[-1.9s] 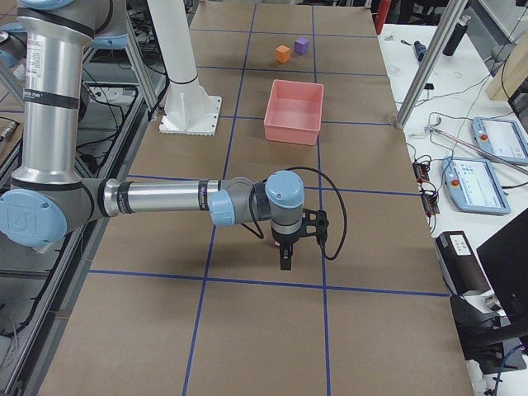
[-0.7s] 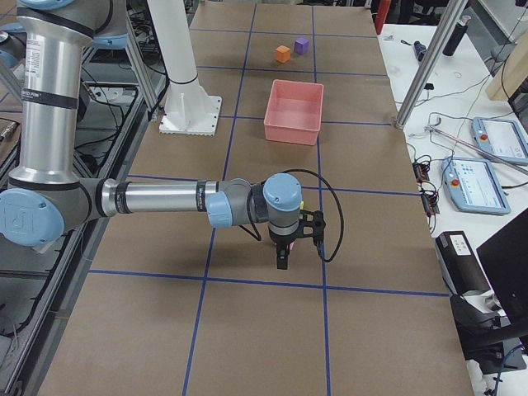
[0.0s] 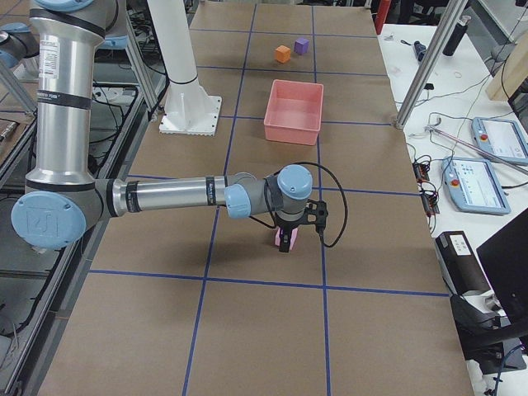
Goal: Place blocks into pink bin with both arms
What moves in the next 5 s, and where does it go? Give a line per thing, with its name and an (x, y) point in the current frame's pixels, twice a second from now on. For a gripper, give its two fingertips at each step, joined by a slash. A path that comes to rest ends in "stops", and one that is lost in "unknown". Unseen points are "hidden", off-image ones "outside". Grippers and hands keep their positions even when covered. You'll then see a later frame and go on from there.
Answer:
pink block: (286, 237) (286, 237) (286, 237) (286, 237) (286, 237) (290, 217) (297, 187) (303, 157) (298, 132) (288, 110) (290, 112)
robot's left gripper: outside outside outside outside outside outside outside/(289, 3) (285, 15)/(289, 21) (283, 31)/(290, 38) (283, 33)/(290, 41) (283, 37)/(291, 44)
robot's right gripper: (286, 221)/(284, 247) (293, 215)/(288, 238) (294, 218)/(288, 237) (293, 221)/(287, 240) (289, 226)/(284, 244) (288, 230)/(285, 243) (295, 206)/(291, 219) (307, 158)/(302, 170) (300, 109)/(294, 119) (290, 100)/(285, 109) (286, 102)/(282, 111)

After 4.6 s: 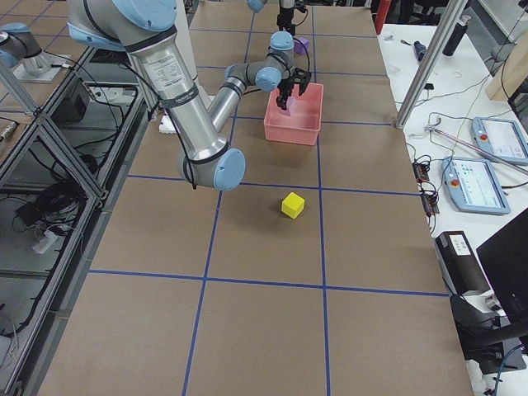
pink block: (286, 106) (290, 114) (294, 122) (297, 128) hidden hidden hidden hidden (297, 128) stops
orange block: hidden hidden hidden hidden hidden (285, 57) (292, 60) (291, 73) (289, 89) (287, 97) (285, 102)
robot's left gripper: (282, 34)/(290, 41) (284, 38)/(292, 45) (281, 43)/(290, 51) (279, 47)/(287, 54) (278, 48)/(286, 55) (283, 54)/(289, 59) (289, 55)/(295, 60) (286, 69)/(291, 76) (287, 85)/(292, 92) (283, 93)/(288, 101) (281, 95)/(286, 103)
robot's right gripper: (289, 100)/(284, 109) (286, 102)/(282, 111) (288, 100)/(283, 114) (289, 97)/(284, 113) (297, 96)/(290, 112) (308, 121)/(301, 139) (312, 159)/(307, 178) (311, 177)/(304, 195) (308, 188)/(298, 204) (303, 189)/(292, 205) (300, 193)/(290, 208)

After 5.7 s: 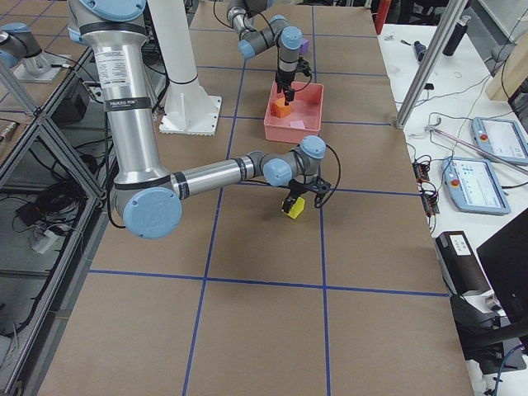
yellow block: (294, 206) (299, 174) (305, 141) (293, 111) (281, 106) (279, 114) (280, 121) (280, 121) (280, 121) hidden hidden
purple block: (301, 46) (301, 46) (301, 46) hidden (301, 46) (301, 46) (301, 46) (301, 46) (301, 46) (307, 46) (313, 46)
robot's left gripper: (280, 93)/(287, 105) (281, 91)/(288, 102) (288, 76)/(293, 86) (298, 49)/(301, 58) (305, 33)/(307, 42) (305, 29)/(308, 39) (303, 35)/(309, 43) (301, 36)/(308, 43) (300, 37)/(308, 45) (303, 40)/(309, 45) (313, 40)/(320, 44)
robot's right gripper: (296, 197)/(286, 212) (298, 193)/(291, 203) (308, 140)/(301, 149) (293, 101)/(285, 109) (282, 102)/(276, 110) (281, 107)/(275, 114) (284, 102)/(275, 113) (286, 99)/(276, 111) (288, 95)/(278, 108) (294, 100)/(284, 114) (303, 123)/(293, 139)

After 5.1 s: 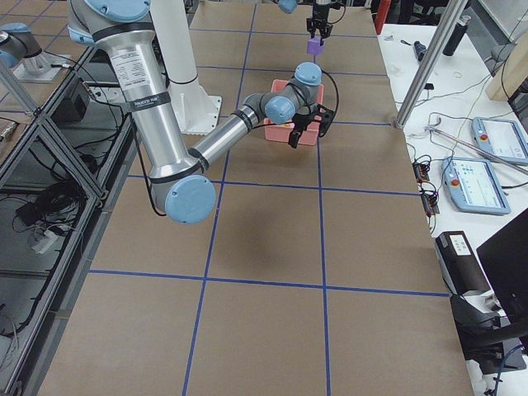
purple block: (314, 46) hidden hidden hidden hidden hidden (303, 110) stops
robot's left gripper: (313, 42)/(321, 46) (300, 71)/(308, 76) (301, 92)/(308, 97) (302, 97)/(309, 103) (299, 91)/(310, 100) (286, 60)/(291, 68) (292, 24)/(291, 33) (306, 3)/(302, 10) outside/(298, 4) outside/(298, 3) outside/(294, 2)
robot's right gripper: (303, 132)/(294, 148) (300, 153)/(292, 170) (300, 157)/(292, 174) (300, 157)/(292, 174) (302, 156)/(294, 173) (303, 171)/(298, 192) (302, 200)/(302, 224) (300, 216)/(300, 243) (298, 219)/(298, 246) (297, 217)/(297, 244) (295, 222)/(294, 249)

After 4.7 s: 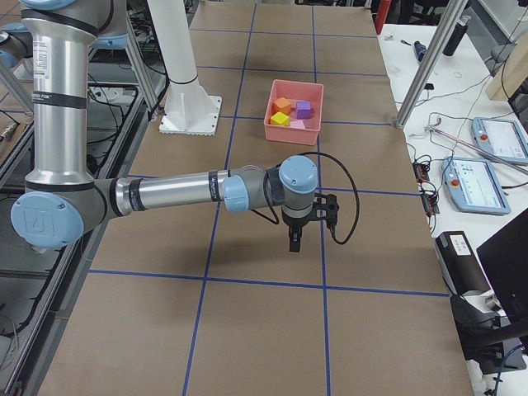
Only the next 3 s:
robot's right gripper: (296, 219)/(295, 246) (295, 225)/(294, 252) (291, 236)/(288, 263) (291, 238)/(287, 265) (293, 237)/(289, 264) (291, 242)/(287, 270) (291, 246)/(286, 274)

